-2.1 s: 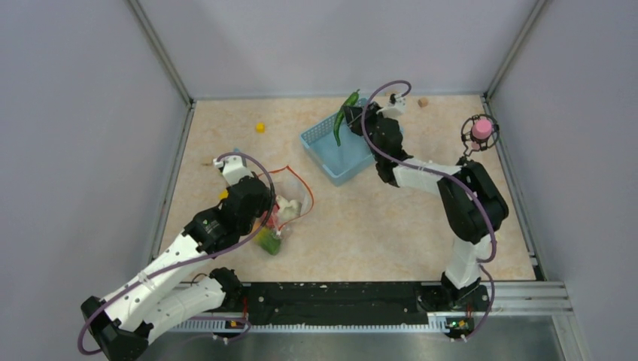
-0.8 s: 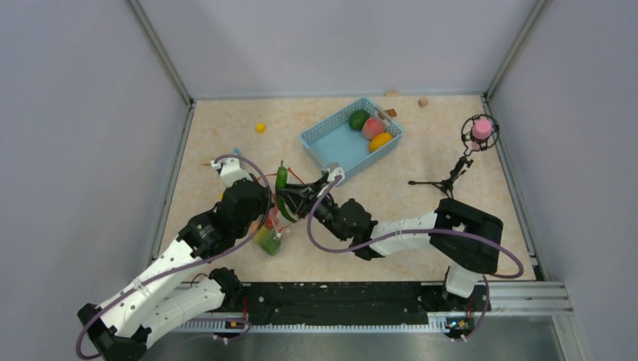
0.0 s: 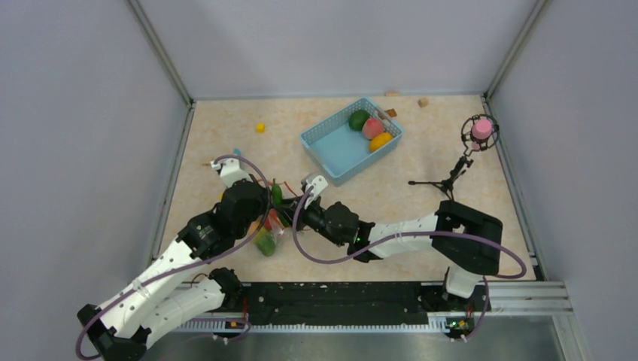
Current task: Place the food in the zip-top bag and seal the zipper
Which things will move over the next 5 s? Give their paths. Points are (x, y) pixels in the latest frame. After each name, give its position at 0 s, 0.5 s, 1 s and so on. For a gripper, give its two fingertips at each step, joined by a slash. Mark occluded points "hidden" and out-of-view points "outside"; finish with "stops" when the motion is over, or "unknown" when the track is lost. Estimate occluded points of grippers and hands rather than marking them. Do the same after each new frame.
green chili pepper: (279, 203) (281, 207) (283, 207) (287, 207) (290, 205) (287, 199) (286, 198) (278, 197) (268, 203) (265, 221) hidden
clear zip-top bag with orange zipper: (276, 213) (276, 213) (276, 213) (279, 211) (282, 209) (282, 206) (282, 205) (280, 198) (277, 195) (280, 205) (279, 207)
robot's right gripper: (276, 205)/(280, 202) (280, 210)/(283, 206) (278, 204)/(282, 201) (280, 194)/(287, 192) (277, 195)/(296, 187) (279, 188)/(304, 172) (303, 195)/(306, 193) (288, 186)/(289, 186) (297, 172)/(297, 171) (303, 181)/(326, 164) (349, 120)/(378, 119)

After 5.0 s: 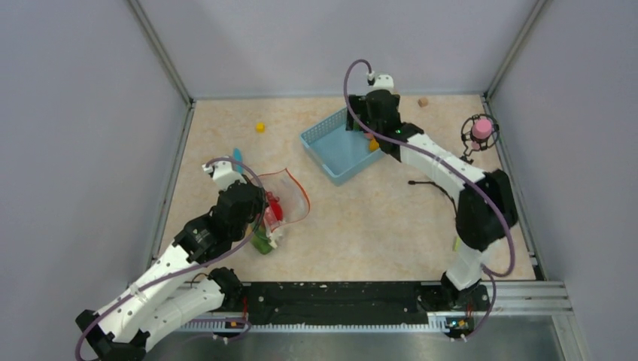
pink peach: (373, 128) hidden hidden hidden (325, 138) (295, 182) (281, 209) (284, 207) (289, 204) stops
dark green avocado: (359, 120) hidden (355, 121) (358, 123) hidden (365, 122) (363, 127) (357, 133) hidden hidden hidden
robot's right gripper: (350, 118)/(379, 117) (361, 130)/(385, 129) (364, 130)/(381, 130) (362, 127)/(381, 125) (332, 128)/(351, 121) (280, 203)/(291, 188) (273, 203)/(293, 186) (290, 187)/(315, 172) (341, 133)/(370, 126) (346, 135)/(370, 124) (350, 140)/(371, 129)

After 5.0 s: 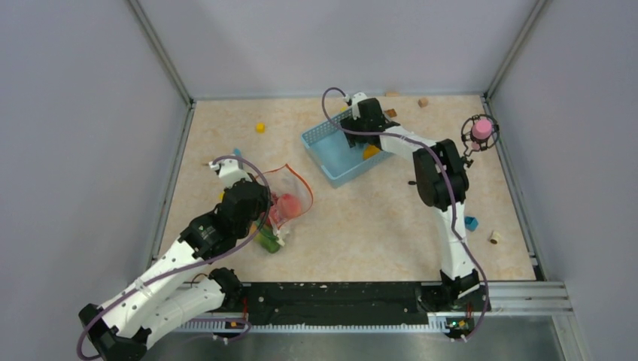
green chili pepper: (265, 230) (265, 230) (265, 230) (265, 230) (265, 230) (265, 232) (265, 233) (266, 233) (273, 217) (284, 192) (279, 199)
pink peach: (289, 204) (289, 204) (289, 205) (288, 209) (280, 214) (276, 215) (276, 214) (276, 212) (284, 204) (296, 194) (295, 198)
dark green avocado: hidden hidden (335, 131) (290, 187) (286, 203) (287, 209) (287, 209) (287, 207) (286, 207) (287, 212) (289, 216)
robot's right gripper: (351, 139)/(371, 129) (354, 138)/(369, 132) (323, 144)/(336, 134) (284, 198)/(293, 185) (271, 199)/(290, 187) (268, 200)/(289, 185) (287, 185)/(311, 168) (306, 191)/(309, 189) (302, 176)/(302, 176) (298, 176)/(298, 175) (306, 171)/(307, 170)

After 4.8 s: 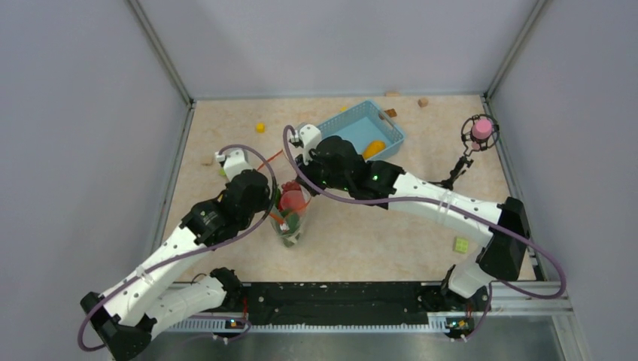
green chili pepper: (279, 201) (280, 195) (287, 217) (282, 217) stops
pink peach: (292, 201) (302, 191) (306, 195) (300, 197) (304, 198) stops
dark green avocado: (291, 220) (284, 208) (289, 212) stops
orange mango: (374, 150) (374, 150) (374, 150) (374, 150) (374, 150) (374, 150) (370, 153) (365, 156) (366, 159) (351, 165) (305, 189)
robot's right gripper: (296, 179)/(297, 179) (318, 158)/(318, 157) (312, 170)/(327, 157) (346, 131)/(376, 124) (354, 123)/(381, 122) (361, 146)/(386, 143) (355, 151)/(377, 148) (352, 159)/(372, 152) (355, 163)/(370, 158) (357, 144)/(374, 140) (291, 179)/(305, 164)

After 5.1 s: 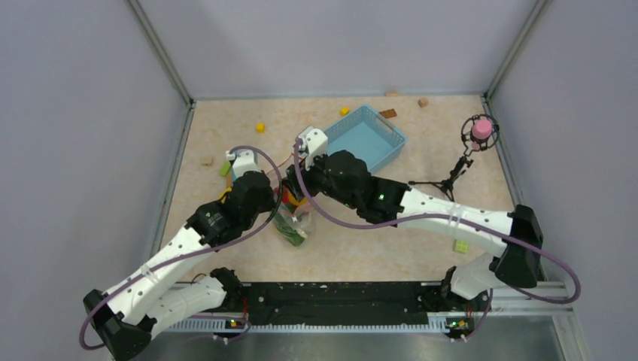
clear zip-top bag with orange zipper: (296, 198) (294, 200) (294, 200) (297, 202) (303, 210) (306, 217) (307, 218) (307, 218) (311, 220) (343, 209) (369, 206)
pink peach: (307, 199) (305, 204) (305, 204) (308, 202) (312, 206) (319, 217) (319, 219) (319, 219) (320, 226) (345, 220) (376, 218)
dark green avocado: (291, 212) (291, 212) (291, 212) (293, 213) (297, 217) (300, 224) (300, 224) (300, 224) (302, 226) (330, 215) (365, 205)
orange mango: (292, 195) (284, 191) (281, 187) (283, 187) (292, 190) (301, 198) (301, 198) (301, 198) (313, 202) (359, 199) (381, 198)
robot's left gripper: (271, 191)/(271, 191) (269, 192)/(269, 192) (270, 192)/(270, 192) (276, 192)/(276, 192) (289, 196)/(289, 196) (296, 199)/(296, 199) (296, 199)/(296, 199) (297, 199)/(297, 199) (288, 192)/(311, 195) (308, 178)/(329, 189) (303, 193)/(324, 205)
robot's right gripper: (283, 178)/(299, 164) (269, 174)/(295, 161) (273, 178)/(301, 161) (301, 190)/(329, 173) (299, 173)/(320, 153) (310, 179)/(319, 169) (320, 181)/(329, 168) (317, 195)/(326, 182) (330, 192)/(331, 192) (357, 178)/(358, 178) (404, 180)/(404, 180)

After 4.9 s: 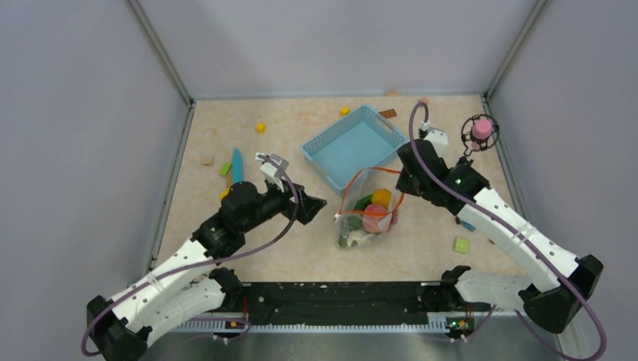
robot's left gripper: (305, 188)/(326, 200) (318, 213)/(327, 236) (344, 221)/(349, 241) (350, 211)/(356, 225) (354, 218)/(355, 222) (352, 216)/(352, 216) (346, 217)/(346, 217) (343, 215)/(343, 215) (343, 215)/(343, 215) (336, 206)/(346, 227) (347, 213)/(348, 216)
robot's right gripper: (402, 180)/(402, 180) (404, 176)/(405, 176) (403, 178)/(404, 179) (404, 180)/(404, 180) (403, 183)/(403, 183) (376, 183)/(397, 169) (349, 225)/(343, 190) (343, 224)/(340, 211) (340, 220)/(338, 212) (337, 212)/(337, 211) (336, 213)/(336, 211)

